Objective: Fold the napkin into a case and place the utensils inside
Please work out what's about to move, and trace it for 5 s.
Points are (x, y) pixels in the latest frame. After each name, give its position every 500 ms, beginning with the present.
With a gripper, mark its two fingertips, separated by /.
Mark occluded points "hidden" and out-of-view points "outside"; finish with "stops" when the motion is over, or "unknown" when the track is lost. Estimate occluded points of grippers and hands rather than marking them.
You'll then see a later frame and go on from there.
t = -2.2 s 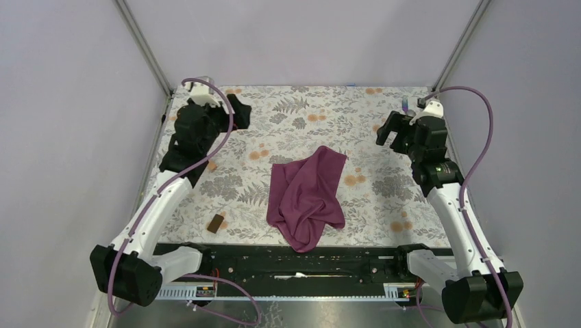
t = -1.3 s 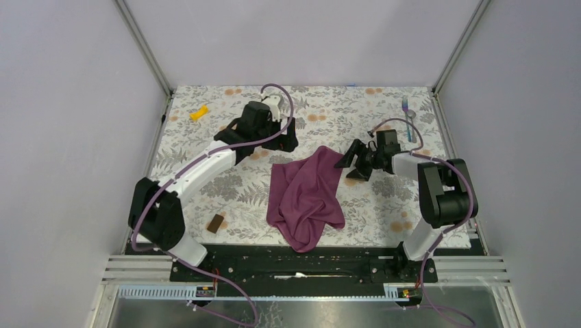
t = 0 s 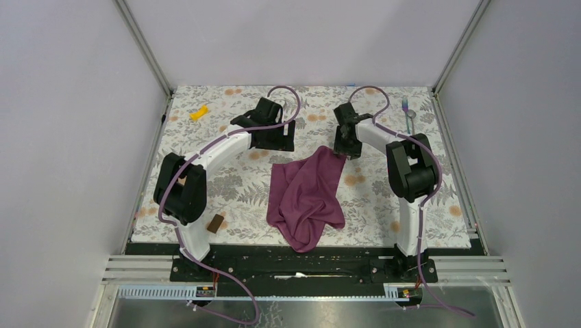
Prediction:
robot's left gripper: (272, 148)/(293, 149) (268, 148)/(290, 149) (268, 166)/(284, 171) (272, 167)/(283, 171) (275, 167)/(278, 168) (276, 166)/(278, 166) (278, 164)/(280, 164) (278, 160)/(279, 161) (278, 158)/(278, 158) stops
robot's right gripper: (339, 157)/(350, 158) (347, 156)/(347, 156) (350, 163)/(350, 163) (348, 165)/(353, 165) (343, 142)/(366, 145) (334, 158)/(355, 161) (335, 159)/(353, 161) (349, 157)/(349, 157) (339, 157)/(355, 158) (338, 155)/(351, 155) (347, 154)/(347, 154)

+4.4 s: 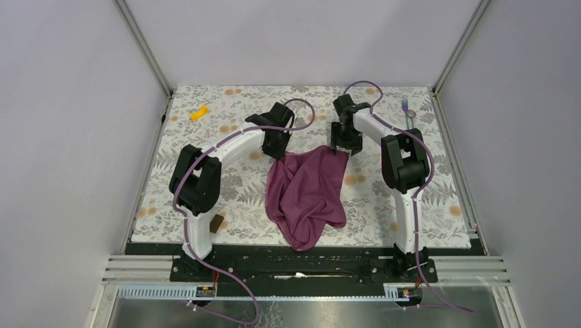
purple cloth napkin: (306, 193) (306, 190) (306, 174) (306, 128) (294, 150) (302, 163) stops
robot's left gripper: (278, 158)/(279, 158) (278, 156)/(279, 157) (264, 140)/(264, 140) (222, 96)/(222, 96) (205, 85)/(205, 85) (237, 98)/(237, 98) (232, 104)/(253, 106) (242, 170)/(266, 166) (230, 202)/(252, 189) (222, 208)/(240, 189) (221, 216)/(240, 197)
robot's right gripper: (336, 154)/(351, 155) (347, 154)/(347, 154) (355, 127)/(355, 127) (382, 98)/(382, 98) (391, 89)/(391, 89) (365, 96)/(365, 96) (350, 106)/(368, 107) (342, 151)/(360, 155) (357, 179)/(380, 187) (369, 208)/(379, 215) (368, 211)/(378, 218)

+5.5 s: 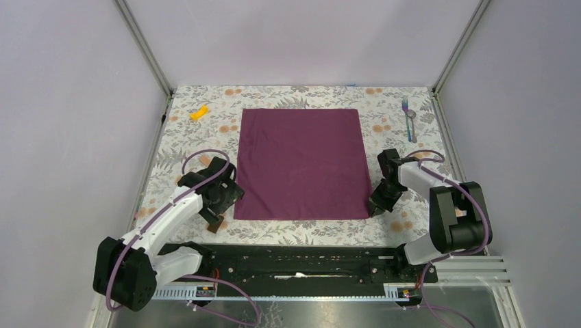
purple cloth napkin: (303, 165) (303, 165) (303, 165) (303, 165) (303, 165) (301, 157) (288, 178) (296, 178) (294, 164) (293, 163) (293, 168)
robot's left gripper: (220, 218)/(238, 199) (227, 226)/(238, 216) (228, 226)/(239, 215) (230, 221)/(241, 210) (239, 212)/(239, 212) (237, 181)/(237, 181) (195, 138)/(195, 138) (233, 92)/(233, 92) (244, 115)/(244, 115) (240, 139)/(240, 139) (232, 174)/(232, 174)
robot's right gripper: (371, 215)/(371, 215) (370, 209)/(370, 209) (370, 207)/(370, 207) (369, 207)/(369, 207) (369, 207)/(369, 207) (371, 175)/(371, 175) (416, 158)/(416, 158) (380, 104)/(380, 104) (354, 110)/(354, 110) (354, 130)/(354, 130) (353, 177)/(353, 177)

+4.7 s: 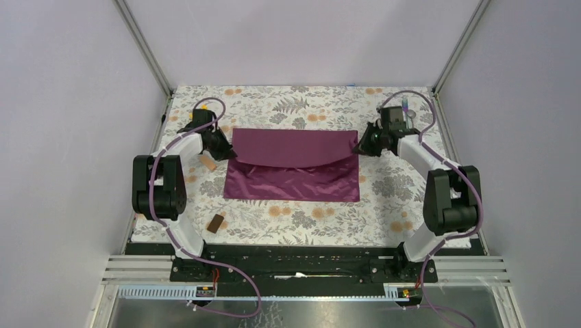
robot's left gripper: (236, 156)/(236, 156) (230, 182)/(230, 182) (227, 185)/(227, 185) (227, 190)/(227, 190) (234, 186)/(234, 186) (233, 187)/(233, 187) (232, 190)/(232, 190) (233, 193)/(233, 193) (232, 193)/(232, 193) (231, 195)/(231, 194) (224, 187)/(233, 181)
robot's right gripper: (354, 151)/(354, 151) (354, 184)/(354, 184) (354, 190)/(354, 190) (354, 193)/(354, 193) (357, 193)/(357, 193) (363, 187)/(363, 187) (362, 189)/(362, 189) (360, 190)/(360, 190) (361, 190)/(361, 190) (361, 190)/(362, 191) (356, 177)/(369, 183)

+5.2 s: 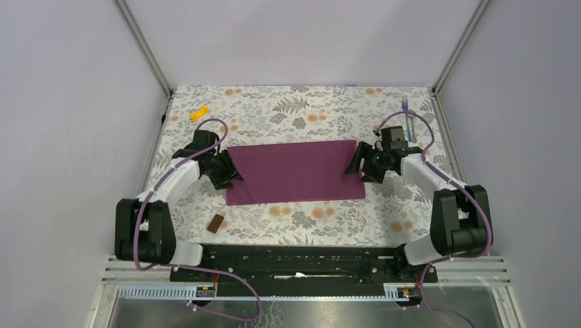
robot's left gripper: (233, 185)/(242, 179) (241, 150)/(253, 135) (236, 148)/(245, 132) (229, 145)/(240, 129) (255, 152)/(273, 145) (256, 170)/(275, 166) stops
robot's right gripper: (345, 172)/(360, 179) (325, 131)/(336, 142) (344, 126)/(350, 140) (353, 121)/(366, 133) (335, 146)/(356, 150) (340, 162)/(359, 163) (342, 168)/(354, 167) (347, 168)/(354, 168) (355, 164)/(363, 163) (347, 160)/(365, 159) (347, 163)/(359, 162)

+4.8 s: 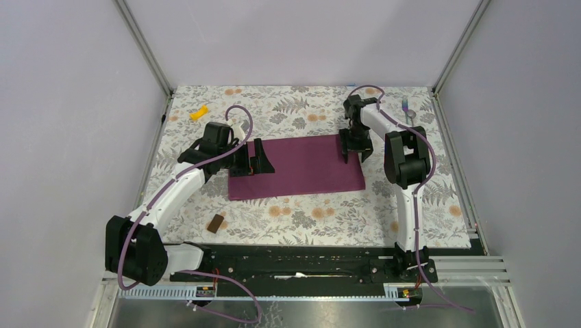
purple cloth napkin: (295, 167) (299, 166) (328, 164) (338, 163) (327, 164) (317, 166) stops
robot's right gripper: (347, 163)/(362, 161) (354, 163)/(354, 163) (385, 158)/(385, 158) (393, 156)/(393, 156) (344, 161)/(344, 161) (312, 168)/(312, 168) (299, 167)/(299, 167) (297, 165)/(297, 165) stops

